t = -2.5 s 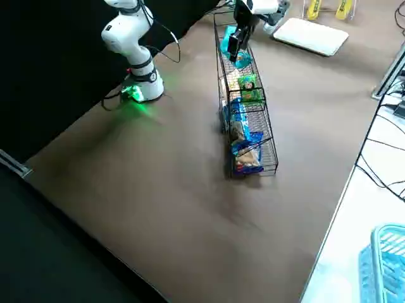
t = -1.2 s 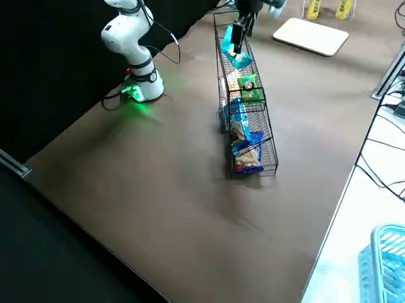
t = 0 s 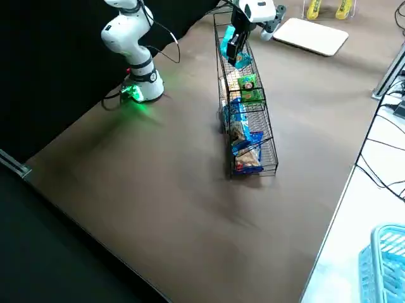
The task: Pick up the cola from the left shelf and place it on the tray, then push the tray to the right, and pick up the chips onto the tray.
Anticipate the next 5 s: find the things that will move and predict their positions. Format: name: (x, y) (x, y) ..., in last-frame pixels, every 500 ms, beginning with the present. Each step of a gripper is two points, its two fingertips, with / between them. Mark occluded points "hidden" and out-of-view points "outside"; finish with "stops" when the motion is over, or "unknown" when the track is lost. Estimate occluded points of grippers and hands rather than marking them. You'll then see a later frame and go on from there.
teal chips bag: (237, 56) (237, 47) (236, 38) (239, 31) (245, 25) (252, 20) (262, 20) (271, 20) (277, 22) (278, 28) (279, 35)
left gripper: (232, 64)/(239, 54) (232, 53)/(238, 45) (232, 41)/(237, 37) (235, 33)/(239, 30) (241, 27)/(244, 24) (248, 22)/(251, 19) (258, 22)/(261, 19) (268, 22)/(271, 18) (274, 24)/(277, 21) (275, 30)/(279, 27) (277, 38)/(281, 35)
right gripper: outside outside outside outside outside outside outside (330, 6)/(313, 1) (328, 7)/(310, 2) (326, 11)/(310, 6) (323, 18)/(313, 14)

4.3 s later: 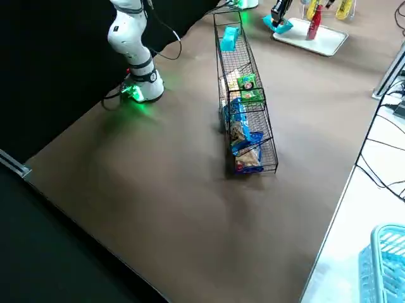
teal chips bag: (278, 24) (279, 32) (280, 39) (280, 44) (283, 49) (286, 55) (283, 61) (281, 68) (279, 75) stops
red cola bottle: (315, 23) (315, 23) (315, 23) (315, 24) (311, 28) (303, 36) (289, 48) (285, 50) (282, 52) stops
white tray: (311, 37) (311, 37) (311, 37) (311, 37) (307, 41) (298, 50) (286, 63) (282, 65) (278, 66) stops
left gripper: (275, 27)/(278, 23) (276, 34)/(280, 31) (278, 42)/(282, 39) (279, 47)/(282, 44) (281, 52)/(284, 49) (283, 59)/(287, 55) (282, 64)/(285, 61) (281, 69)/(284, 66) (281, 75)/(283, 72) (282, 72)/(284, 68) (282, 68)/(285, 64)
right gripper: (327, 8)/(308, 3) (324, 15)/(311, 10) (321, 21)/(315, 18) (320, 23)/(316, 21) (318, 27)/(313, 25) (312, 37)/(305, 34) (304, 47)/(297, 43) (313, 37)/(305, 30) (323, 27)/(314, 18) outside outside

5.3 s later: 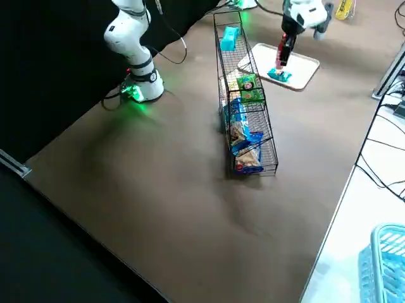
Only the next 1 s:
left gripper: (283, 66)/(286, 61) (270, 60)/(278, 49) (257, 54)/(271, 36)

